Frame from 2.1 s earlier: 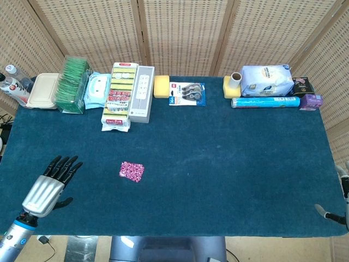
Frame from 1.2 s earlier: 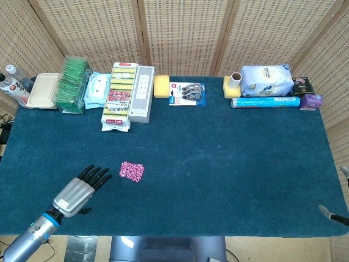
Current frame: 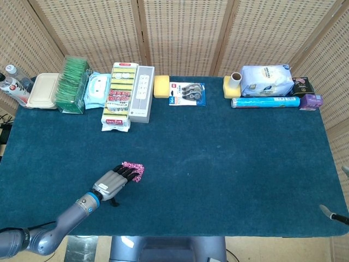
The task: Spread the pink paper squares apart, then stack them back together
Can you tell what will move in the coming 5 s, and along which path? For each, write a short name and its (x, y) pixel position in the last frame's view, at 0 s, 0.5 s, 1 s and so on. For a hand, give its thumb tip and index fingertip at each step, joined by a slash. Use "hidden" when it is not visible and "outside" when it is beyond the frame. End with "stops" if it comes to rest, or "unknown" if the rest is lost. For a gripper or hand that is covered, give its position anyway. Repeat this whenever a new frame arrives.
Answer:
pink patterned paper card: (131, 170) (127, 167) (117, 165) (117, 165) (117, 165) (109, 157) (100, 154) stops
pink patterned paper card: (131, 171) (126, 168) (126, 168) (126, 168) (126, 168) (126, 168) (126, 168) (126, 168) (126, 168) (124, 173) (116, 182)
left robot hand: (118, 205)/(139, 174) (111, 202)/(129, 171) (96, 195)/(110, 162) (95, 195)/(110, 161) (104, 202)/(119, 169) (97, 193)/(110, 161) (85, 185)/(95, 151) (103, 202)/(121, 169) (109, 204)/(127, 171) (105, 211)/(123, 179) (95, 221)/(115, 188)

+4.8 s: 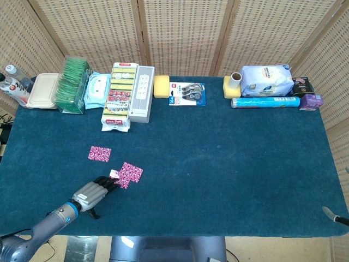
pink patterned paper card: (119, 179) (110, 187) stops
pink patterned paper card: (131, 172) (131, 172) (131, 172) (131, 172) (131, 172) (131, 172) (131, 172) (131, 172) (131, 174) (131, 174) (122, 180)
left robot hand: (100, 217)/(119, 185) (88, 226)/(109, 193) (89, 223)/(112, 189) (116, 196)/(134, 165) (124, 183)/(136, 161) (123, 181)/(135, 160) (125, 181)/(137, 160) (125, 181)/(137, 160) (125, 182)/(135, 163) (125, 181)/(135, 164) (116, 187)/(125, 169)

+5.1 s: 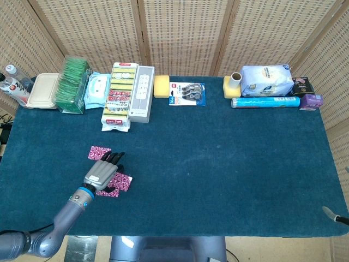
pink patterned paper card: (120, 181) (107, 189) stops
left robot hand: (114, 188)/(122, 170) (99, 198)/(106, 179) (102, 198)/(109, 179) (104, 198)/(110, 179) (103, 198)/(109, 179) (102, 197)/(108, 178) (100, 193)/(106, 172) (88, 171)/(91, 150) (90, 162)/(94, 141) (97, 162)/(100, 143) (98, 163)/(100, 145)

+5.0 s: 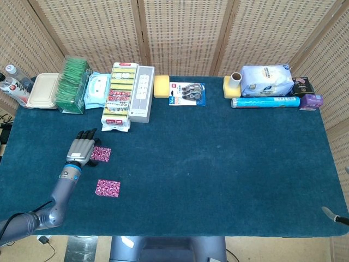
pink patterned paper card: (100, 154) (100, 154) (100, 154) (100, 154) (100, 154) (100, 154) (100, 154) (100, 156) (104, 163) (103, 174) (102, 183)
left robot hand: (98, 163)/(100, 145) (98, 163)/(101, 145) (98, 163)/(100, 148) (99, 162)/(99, 148) (99, 162)/(99, 147) (99, 163)/(101, 145) (99, 163)/(101, 146) (99, 165)/(101, 148) (102, 171)/(105, 155) (101, 182)/(105, 165) (99, 191)/(104, 174)

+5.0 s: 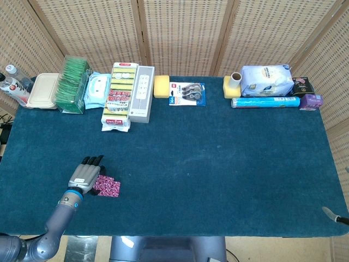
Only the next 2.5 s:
pink patterned paper card: (102, 183) (107, 188) stops
left robot hand: (99, 191)/(104, 174) (101, 196)/(106, 179) (103, 198)/(107, 180) (104, 198)/(108, 179) (104, 198)/(109, 173) (103, 191)/(110, 156)

